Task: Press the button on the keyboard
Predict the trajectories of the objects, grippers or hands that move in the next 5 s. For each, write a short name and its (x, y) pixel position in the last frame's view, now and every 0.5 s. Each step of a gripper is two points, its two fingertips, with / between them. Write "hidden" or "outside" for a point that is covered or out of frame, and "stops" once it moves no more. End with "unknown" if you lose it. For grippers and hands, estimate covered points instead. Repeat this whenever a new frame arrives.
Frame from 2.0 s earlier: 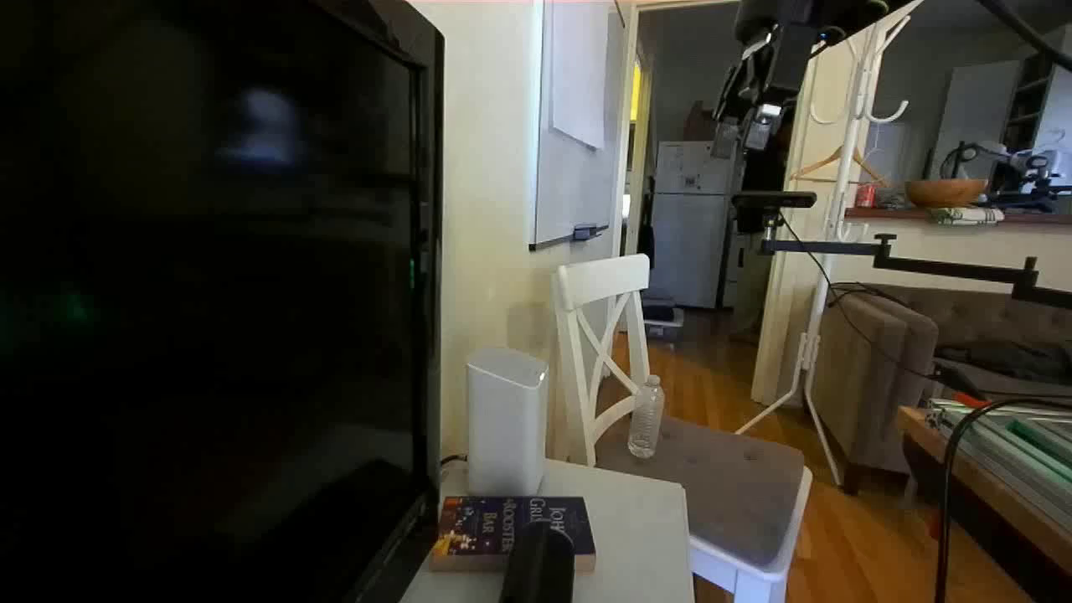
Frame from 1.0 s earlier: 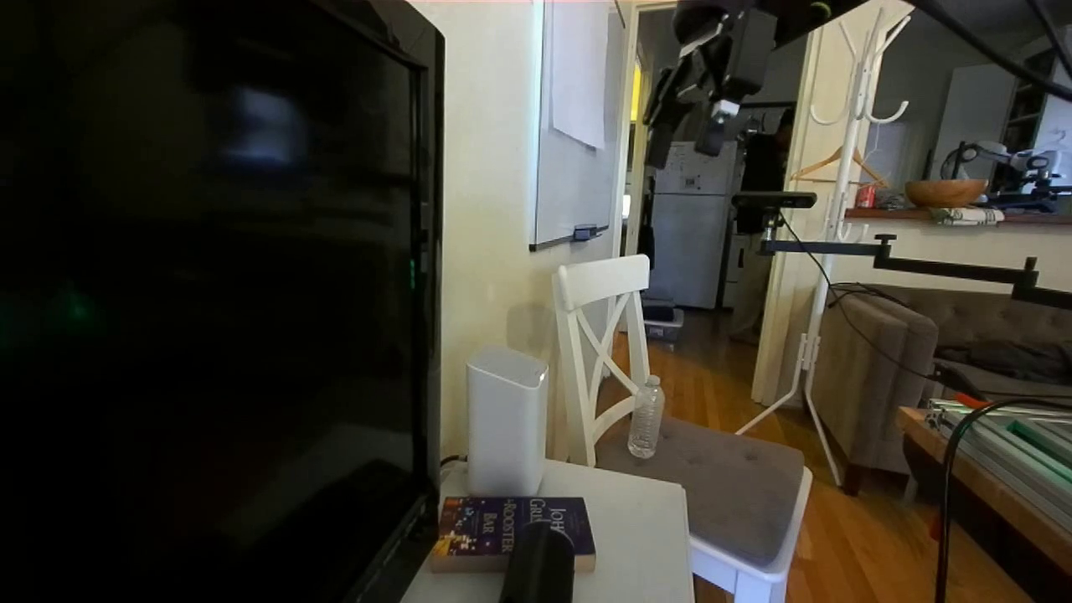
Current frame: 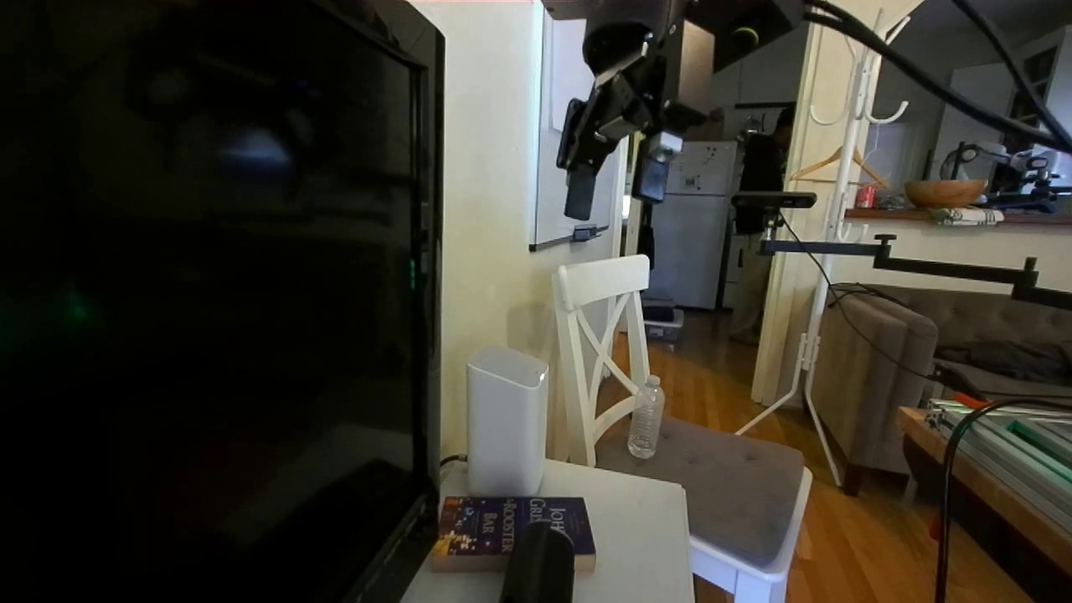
gripper: (579, 220)/(642, 205) (615, 287)/(653, 290) (576, 319)/(581, 340) (552, 330)/(554, 354) (482, 431)/(457, 496) outside outside outside outside outside outside

